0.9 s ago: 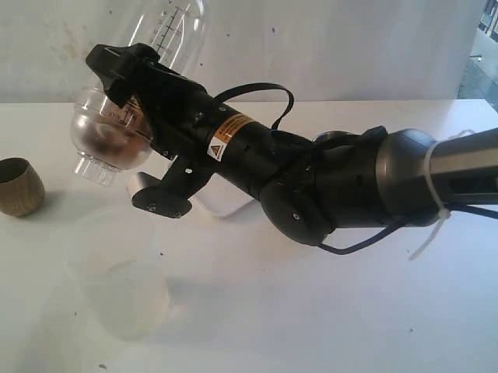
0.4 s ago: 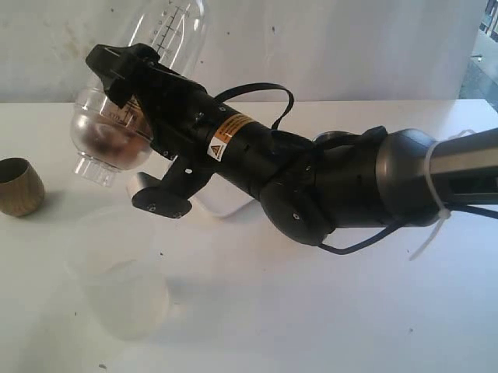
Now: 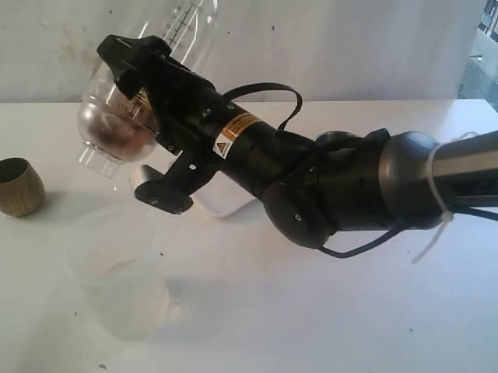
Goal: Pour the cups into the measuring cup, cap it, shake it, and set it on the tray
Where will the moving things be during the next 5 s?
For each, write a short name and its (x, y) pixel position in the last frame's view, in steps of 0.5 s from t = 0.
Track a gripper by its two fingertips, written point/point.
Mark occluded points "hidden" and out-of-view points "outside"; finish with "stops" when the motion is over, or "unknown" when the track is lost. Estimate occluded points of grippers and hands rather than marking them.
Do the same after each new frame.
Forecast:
clear plastic shaker cup with lid: (147, 76) (224, 66) (233, 101) (232, 130) (232, 135) stops
robot's right gripper: (150, 91)/(101, 47) (184, 65)/(240, 46) (201, 101)/(247, 89) (199, 124)/(245, 109) (195, 89)/(245, 74) (245, 23)/(258, 20) outside outside outside outside outside

